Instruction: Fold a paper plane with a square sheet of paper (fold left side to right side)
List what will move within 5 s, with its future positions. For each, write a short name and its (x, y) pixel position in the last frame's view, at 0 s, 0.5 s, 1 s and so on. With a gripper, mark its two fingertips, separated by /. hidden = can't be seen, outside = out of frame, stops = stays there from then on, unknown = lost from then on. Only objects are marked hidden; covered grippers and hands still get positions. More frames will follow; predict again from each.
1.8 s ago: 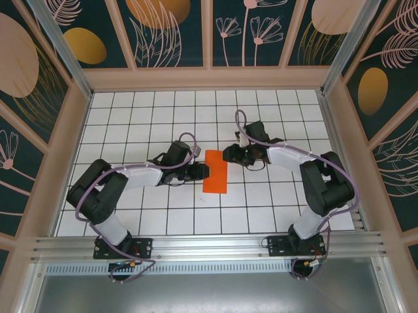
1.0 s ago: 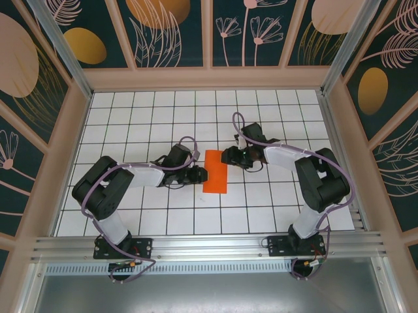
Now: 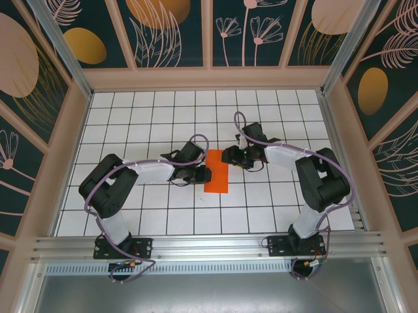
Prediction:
robot's left gripper: (204, 178)/(209, 178) (204, 178)/(209, 178) (204, 178)/(209, 178) (204, 178)/(209, 178) (201, 166)/(210, 167) (213, 179)/(225, 185) (216, 182)/(231, 190) (218, 181)/(231, 189) (219, 183)/(226, 187) (222, 184)/(223, 184) (221, 182)/(222, 182)
robot's right gripper: (223, 160)/(233, 163) (219, 153)/(230, 157) (219, 152)/(227, 155) (220, 161)/(227, 164) (220, 163)/(223, 165) (219, 162)/(221, 163) (219, 162)/(221, 164) (219, 162)/(221, 164) (219, 162)/(222, 164) (220, 163)/(222, 165) (219, 156)/(225, 159)

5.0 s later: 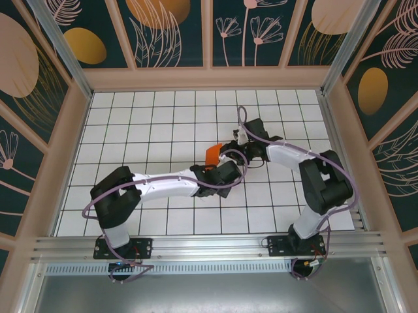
robot's left gripper: (222, 182)/(222, 182) (218, 181)/(219, 181) (212, 178)/(213, 178) (208, 175)/(208, 175) (205, 174)/(205, 174) (203, 175)/(204, 175) (206, 173)/(206, 174) (205, 172)/(206, 172) (205, 173)/(205, 174) (205, 171)/(205, 171) (208, 170)/(209, 170)
robot's right gripper: (219, 156)/(225, 159) (231, 151)/(238, 155) (231, 164)/(233, 165) (225, 176)/(226, 176) (225, 180)/(226, 181) (225, 183)/(226, 184) (227, 177)/(228, 177) (225, 185)/(226, 185) stops

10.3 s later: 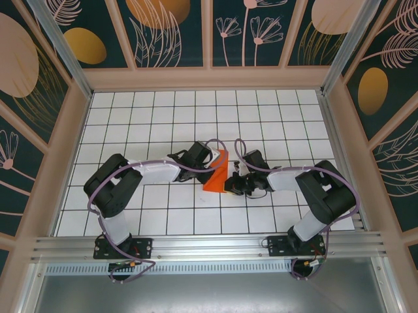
robot's left gripper: (209, 171)/(209, 171) (207, 173)/(207, 173) (207, 173)/(207, 173) (207, 173)/(207, 173) (207, 173)/(207, 174) (207, 173)/(207, 174) (209, 171)/(209, 171) (208, 171)/(209, 172) (205, 154)/(212, 159) (209, 177)/(216, 180) (211, 182)/(217, 185)
robot's right gripper: (224, 189)/(225, 190) (224, 189)/(225, 190) (226, 185)/(227, 185) (221, 168)/(222, 168) (216, 169)/(217, 170) (218, 171)/(219, 172) stops

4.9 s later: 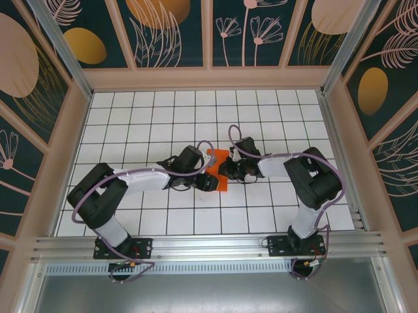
robot's right gripper: (219, 173)/(220, 174) (219, 173)/(220, 174) (219, 173)/(220, 174) (219, 168)/(220, 169) (215, 179)/(215, 179) (215, 177)/(216, 177) (221, 173)/(222, 173) (234, 164)/(235, 164) (221, 171)/(223, 171) (218, 170)/(219, 171) (218, 170)/(219, 171)

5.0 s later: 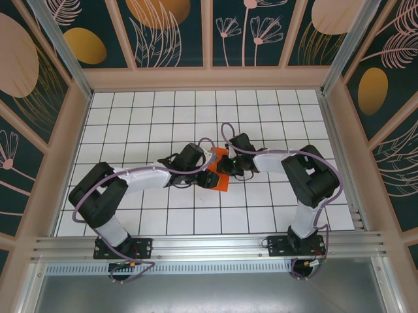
robot's left gripper: (211, 178)/(218, 181) (211, 182)/(217, 185) (208, 186)/(213, 188) (203, 191)/(207, 193) (211, 179)/(216, 180) (209, 184)/(214, 186) (203, 187)/(209, 189) (198, 170)/(210, 172) (208, 172)/(215, 173) (209, 168)/(210, 168) (206, 168)/(208, 168)
robot's right gripper: (218, 170)/(219, 171) (218, 170)/(219, 171) (217, 171)/(219, 171) (217, 171)/(219, 172) (217, 171)/(219, 172) (217, 171)/(219, 172) (217, 171)/(218, 172) (219, 157)/(226, 158) (232, 163)/(241, 165) (227, 165)/(235, 167) (216, 169)/(222, 172)

